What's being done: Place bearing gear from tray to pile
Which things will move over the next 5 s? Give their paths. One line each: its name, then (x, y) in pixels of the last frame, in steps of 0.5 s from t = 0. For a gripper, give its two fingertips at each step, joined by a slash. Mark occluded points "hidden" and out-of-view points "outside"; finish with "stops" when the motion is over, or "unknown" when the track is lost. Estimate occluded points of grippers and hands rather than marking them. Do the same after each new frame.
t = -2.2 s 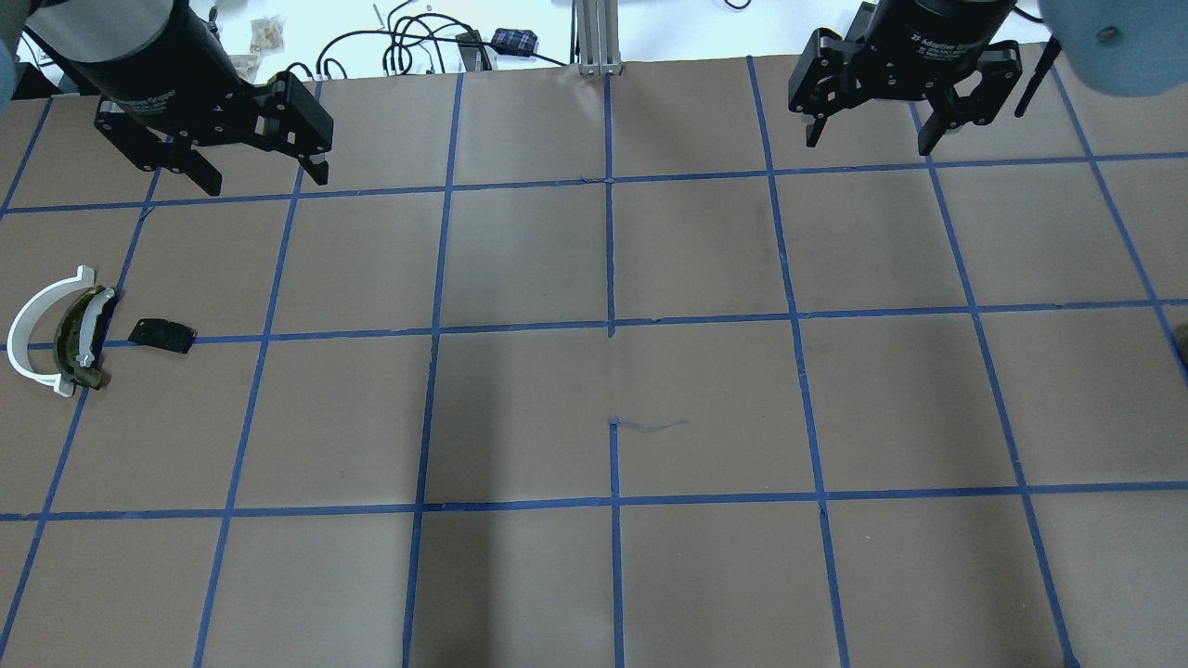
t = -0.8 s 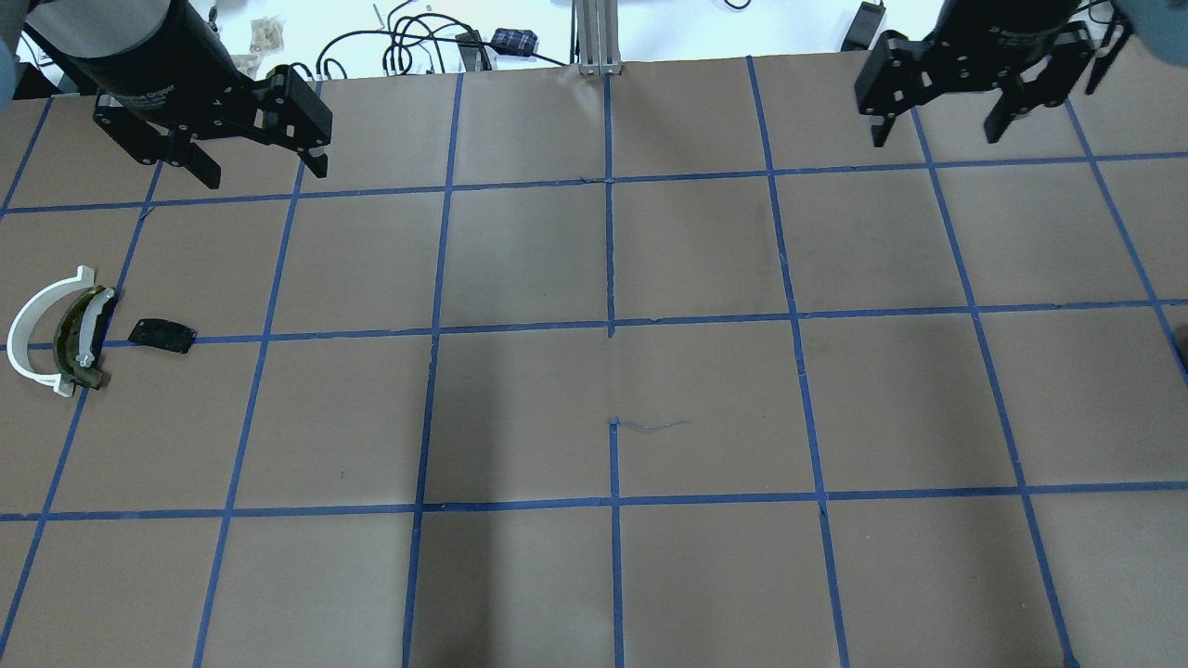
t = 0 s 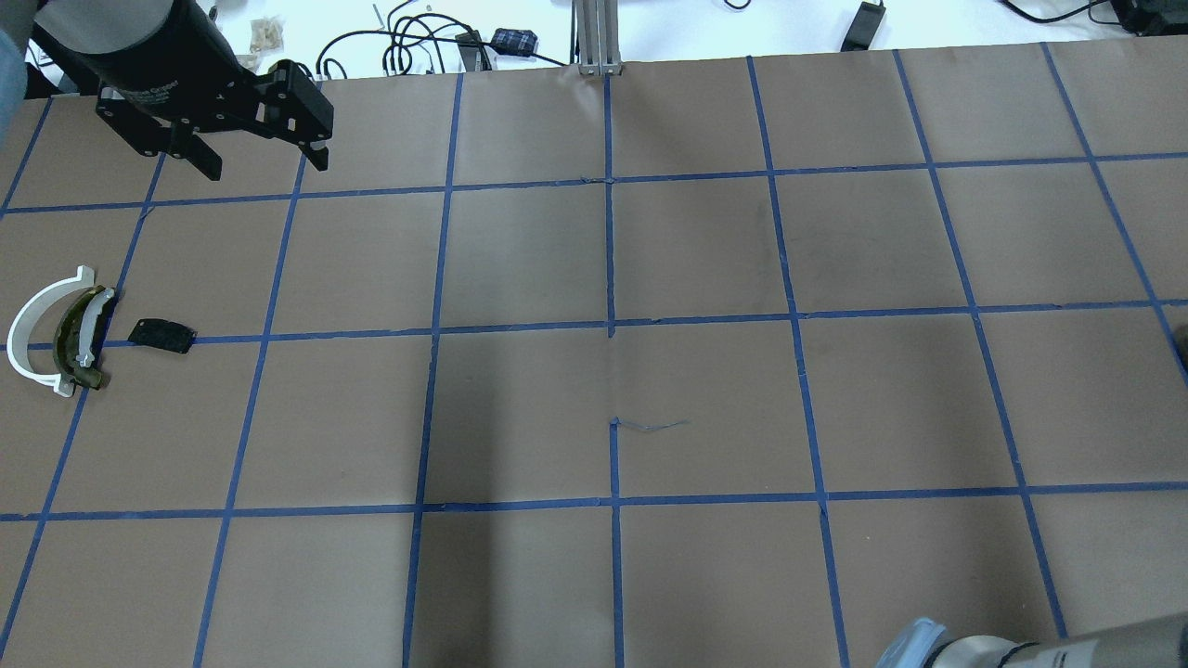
small black bearing gear: hidden hidden hidden hidden hidden hidden hidden hidden (934, 216) (713, 255) (615, 322)
robot's right gripper: outside outside outside outside outside outside outside outside (928, 205)/(954, 204) (690, 244)/(711, 242) (611, 335)/(629, 332)

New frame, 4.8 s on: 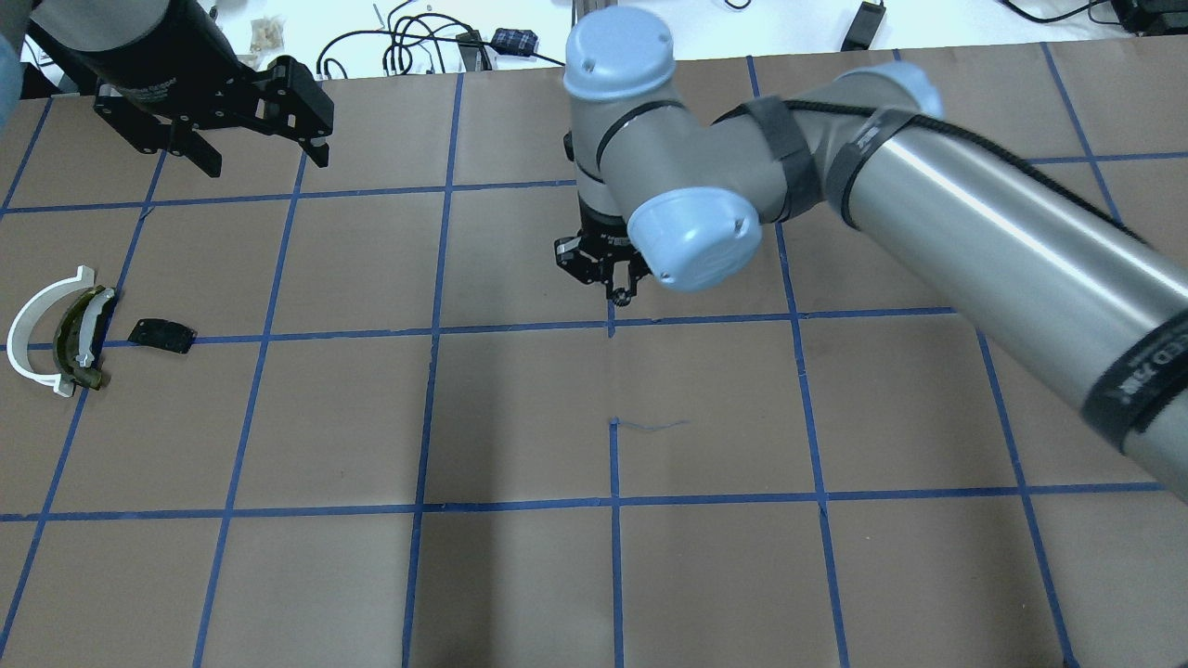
small black bearing gear: (620, 297) (608, 356) (603, 369) (603, 369) (603, 369) (603, 369) (603, 369) (603, 369) (603, 369) (590, 364) (556, 353)
robot's left gripper: (223, 169)/(321, 159) (224, 172)/(322, 162) (225, 173)/(323, 164) (250, 199)/(345, 191) (448, 250)/(527, 242) (552, 329)/(620, 329) (560, 353)/(627, 356) (562, 360)/(627, 362) (566, 370)/(621, 369) (577, 368)/(603, 368) (556, 356)/(572, 356)
robot's right gripper: (620, 295)/(639, 293) (610, 361)/(628, 357) (601, 339)/(650, 328) (700, 233)/(779, 217) (914, 179)/(998, 152) (1177, 233)/outside outside outside outside outside outside

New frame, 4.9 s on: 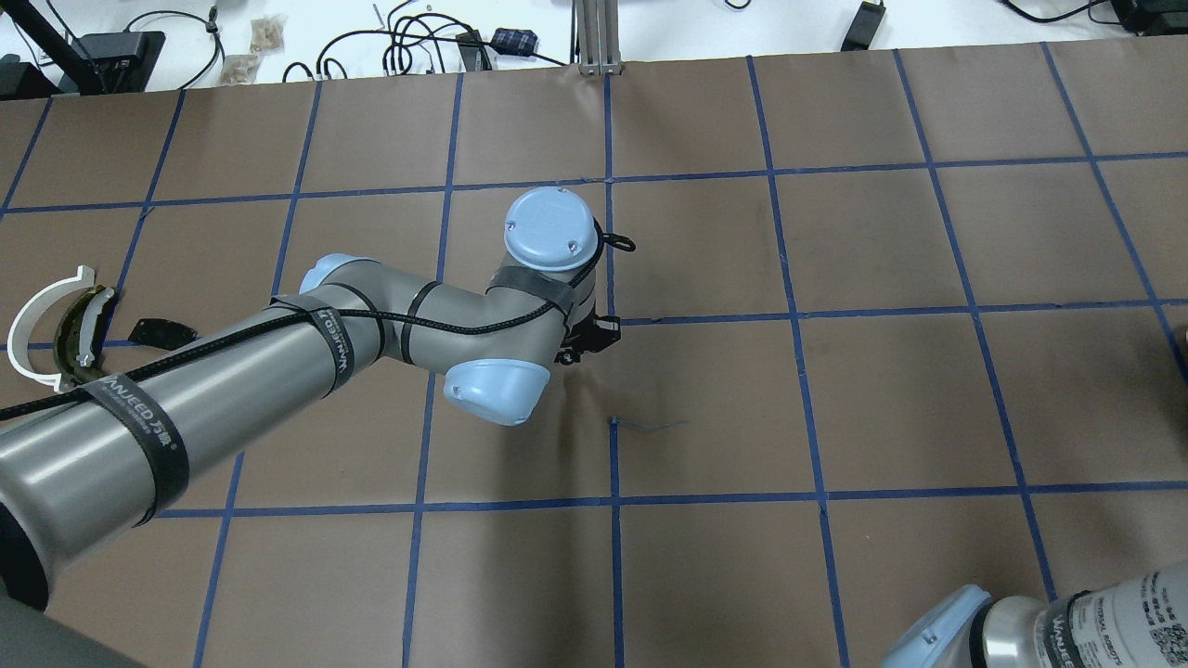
small black bearing gear: (566, 356) (465, 340) (257, 343) (183, 388) (162, 401) stops
small black bearing gear: hidden hidden hidden hidden hidden hidden (997, 277) (792, 295) (647, 309) (620, 319) (605, 325)
robot's left gripper: (559, 355)/(575, 354) (477, 333)/(494, 333) (243, 341)/(260, 342) (139, 386)/(155, 387) (131, 386)/(155, 387) (142, 348)/(176, 347) (200, 314)/(240, 307) (272, 299)/(335, 281) (325, 314)/(391, 295) (364, 320)/(429, 295) (404, 324)/(466, 299)
robot's right gripper: outside outside outside outside outside outside (998, 267)/(1005, 252) (776, 290)/(789, 279) (646, 314)/(660, 305) (616, 323)/(631, 315) (608, 317)/(656, 290)

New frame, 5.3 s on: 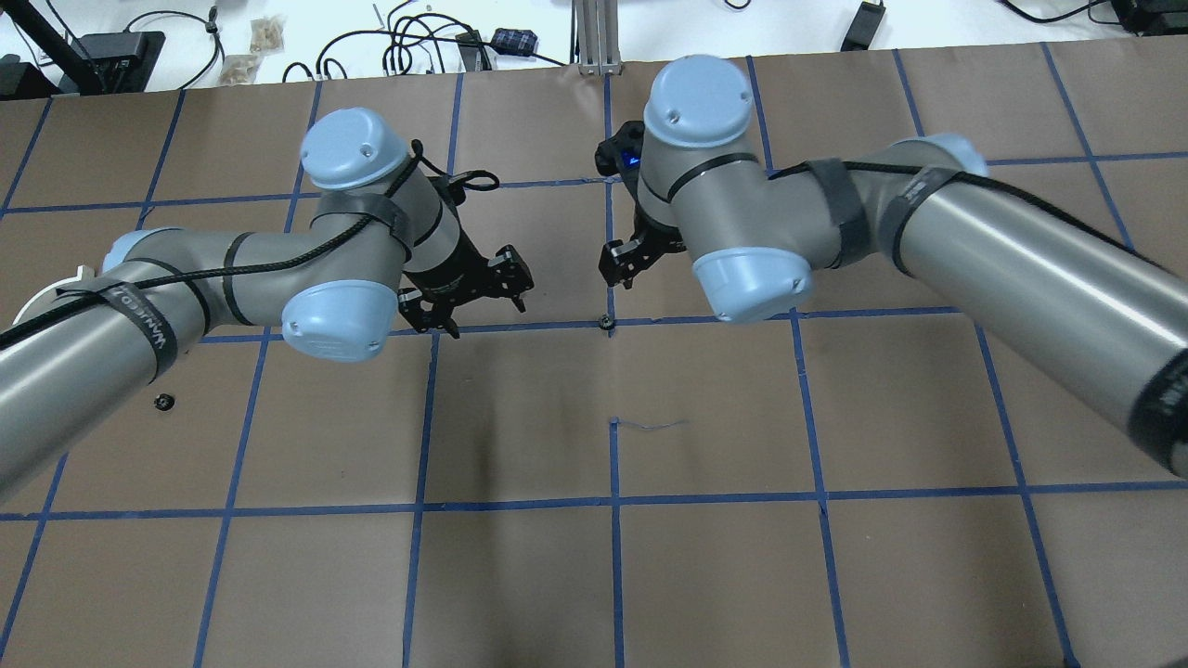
small black bearing gear: (605, 325) (605, 325) (605, 325) (605, 325) (592, 316) (437, 315) (293, 324) (234, 357) (192, 384) (186, 397) (186, 397)
robot's left gripper: (459, 331)/(518, 306) (536, 327)/(595, 307) (579, 330)/(634, 312) (589, 334)/(621, 324) (583, 324)/(604, 319) (435, 297)/(458, 295) (261, 336)/(284, 337) (195, 372)/(216, 373) (187, 387)/(208, 387) (175, 398)/(196, 398) (148, 384)/(202, 383)
robot's right gripper: (637, 283)/(699, 253) (748, 224)/(832, 200) (776, 159)/(876, 147) stops

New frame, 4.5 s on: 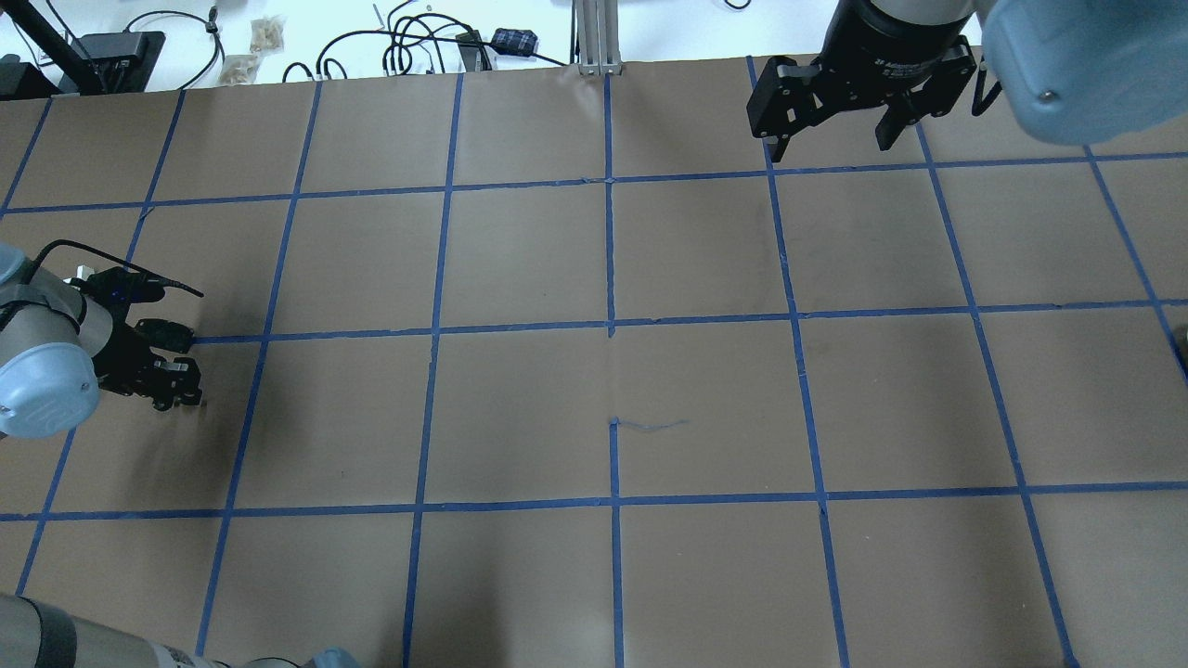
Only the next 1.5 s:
robot's left gripper: (175, 398)/(196, 398) (146, 382)/(203, 382) (173, 304)/(247, 300) (257, 216)/(352, 207)

